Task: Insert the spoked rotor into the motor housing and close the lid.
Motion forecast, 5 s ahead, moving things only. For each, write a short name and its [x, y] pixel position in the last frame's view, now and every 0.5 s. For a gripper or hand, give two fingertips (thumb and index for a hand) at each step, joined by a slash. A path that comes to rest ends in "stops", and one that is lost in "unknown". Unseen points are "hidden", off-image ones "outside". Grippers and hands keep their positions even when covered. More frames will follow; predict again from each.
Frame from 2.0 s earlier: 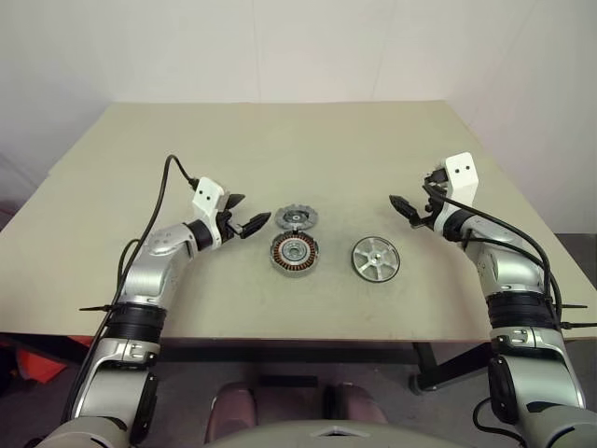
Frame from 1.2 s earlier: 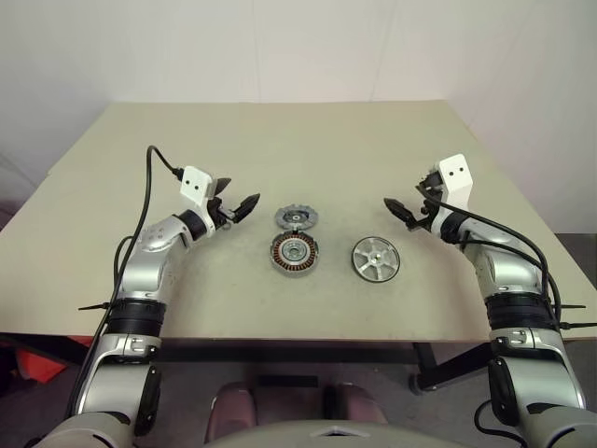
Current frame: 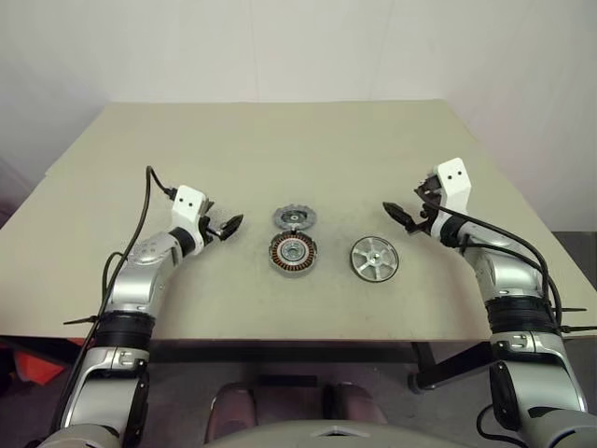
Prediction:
small metal ring: [224, 226] [221, 226] [221, 226] [221, 226] [221, 226] [246, 207] [271, 228] [295, 248] stops
left gripper: [214, 203]/[243, 215] [214, 216]/[243, 229] [214, 222]/[235, 231] [215, 223]/[228, 228] [221, 223]/[226, 227] [245, 205]/[251, 209] [270, 225]/[274, 230] [295, 245]/[298, 251] [291, 238]/[297, 251] [286, 231]/[294, 247] [271, 216]/[281, 228]
right gripper: [382, 203]/[419, 186] [382, 203]/[419, 185] [383, 200]/[420, 183] [385, 201]/[421, 183] [385, 199]/[421, 181] [384, 199]/[420, 181] [388, 198]/[423, 182] [391, 197]/[427, 182] [390, 197]/[427, 182] [382, 200]/[416, 186] [341, 214]/[361, 204]

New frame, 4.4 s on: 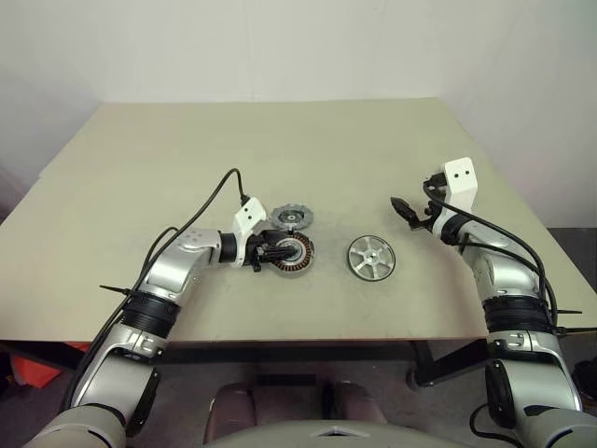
left gripper: [289, 234]/[297, 251] [274, 219]/[284, 232] [258, 203]/[271, 213] [250, 197]/[264, 205] [248, 197]/[262, 205] stops
right gripper: [390, 197]/[426, 182] [349, 211]/[372, 201] [308, 225]/[318, 219] [289, 237]/[293, 233] [289, 241]/[291, 238] [292, 240]/[295, 236] [291, 239]/[293, 235] stops

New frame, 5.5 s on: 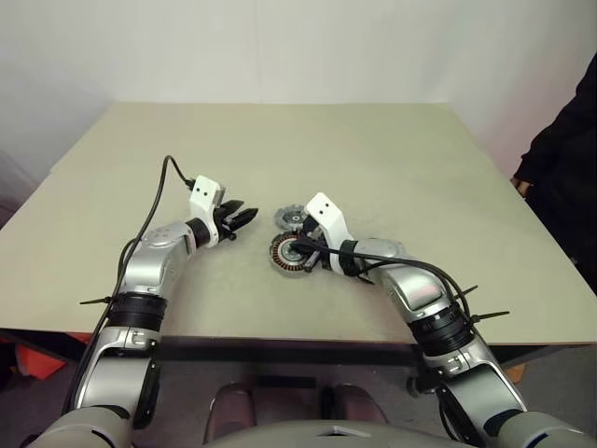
silver spoked rotor: [375, 261] [375, 261] [375, 261] [375, 261] [379, 264] [380, 264] [382, 264] [381, 263] [377, 256] [375, 235] [373, 211]
right gripper: [289, 246]/[292, 243] [304, 227]/[307, 224] [312, 221]/[314, 218] [293, 234]/[295, 230] [295, 244]/[298, 240] [343, 222]/[346, 219] [428, 225]/[430, 222] [451, 254]/[452, 252] [432, 259]/[433, 257] [422, 251]/[423, 248] [415, 239]/[416, 236]
human hand: [523, 197]/[517, 192] [539, 204]/[532, 202] [535, 187]/[526, 187] [544, 198]/[533, 202] [550, 197]/[544, 196] [554, 192]/[548, 192] [487, 168]/[479, 172] [392, 193]/[383, 193] [375, 234]/[361, 232] [454, 215]/[442, 214] [558, 182]/[548, 182]

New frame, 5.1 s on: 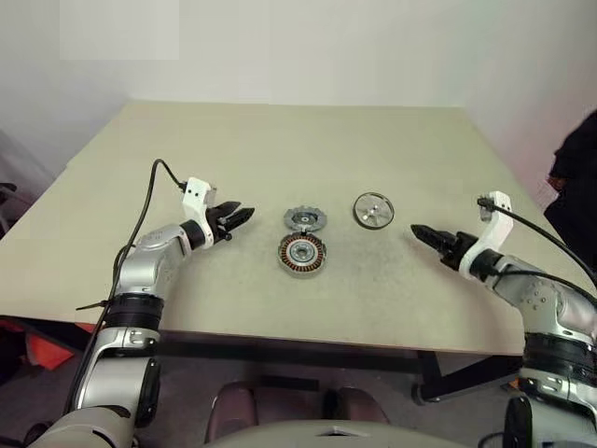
silver spoked rotor: [373, 211] [374, 211] [372, 209] [371, 206] [364, 206] [343, 214] [311, 229] [303, 240] [302, 244] [301, 249] [302, 251]
right gripper: [410, 227]/[411, 224] [389, 215]/[390, 212] [375, 211]/[376, 207] [375, 209]/[375, 204] [374, 209]/[374, 205] [353, 215]/[353, 211] [322, 229]/[322, 225] [313, 239]/[313, 235] [313, 242]/[313, 239] [314, 245]/[310, 239] [309, 240]/[308, 235]
human hand: [558, 190]/[551, 187] outside [581, 197]/[576, 195] [585, 198]/[580, 195] [586, 198]/[581, 196] [588, 198]/[583, 195] outside outside outside outside outside

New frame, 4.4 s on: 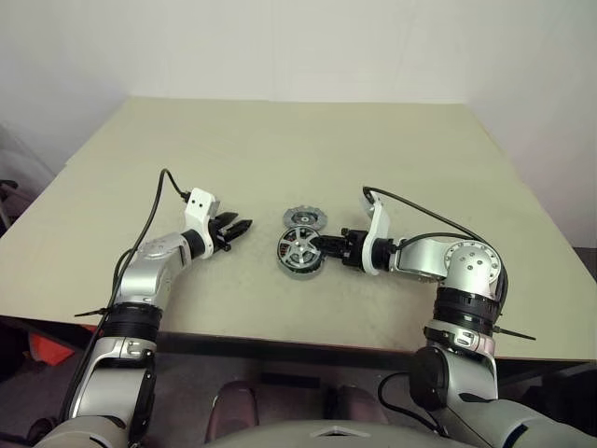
grey hinged housing lid: [305, 219] [305, 220] [304, 220] [304, 220] [303, 220] [303, 220] [303, 220] [303, 220] [303, 220] [303, 220] [332, 211]
right gripper: [315, 246]/[311, 240] [310, 241]/[308, 236] [305, 236]/[306, 231] [300, 241]/[303, 237] [302, 240]/[304, 236] [317, 235]/[312, 222] [326, 238]/[315, 222] [336, 254]/[321, 237] [333, 270]/[318, 251] [331, 268]/[321, 254] [326, 264]/[324, 258]

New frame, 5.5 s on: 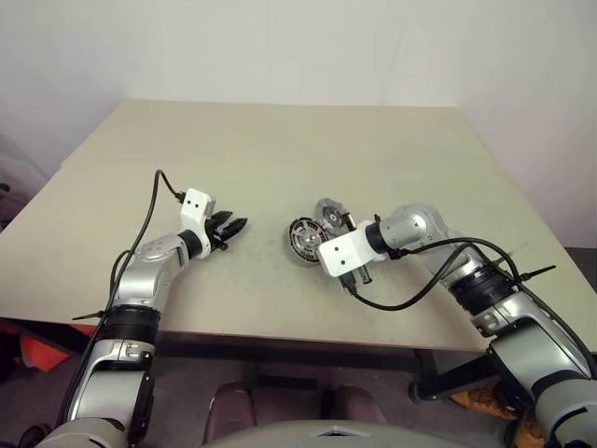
silver spoked rotor: [308, 240] [306, 238] [301, 239] [296, 244] [292, 247] [289, 246] [311, 248] [311, 248] [309, 247] stops
motor housing with copper coils: [306, 243] [304, 242] [299, 243] [295, 248] [292, 250] [289, 250] [311, 251] stops
grey hinged housing lid: [333, 217] hidden hidden hidden [341, 258] [340, 258] [307, 216] [308, 216] [305, 216] stops
right gripper: [323, 259]/[320, 253] [308, 260]/[309, 250] [294, 252]/[301, 237] [286, 240]/[298, 221] [300, 224]/[320, 203] [334, 225]/[355, 208] [334, 224]/[356, 210] [343, 230]/[354, 215] [351, 239]/[336, 223] [342, 258]/[329, 239] [333, 260]/[323, 241]
human hand: outside outside outside outside [317, 223]/[288, 209] [313, 267]/[262, 241] [348, 238]/[337, 231] [595, 169]/[590, 162] outside outside outside

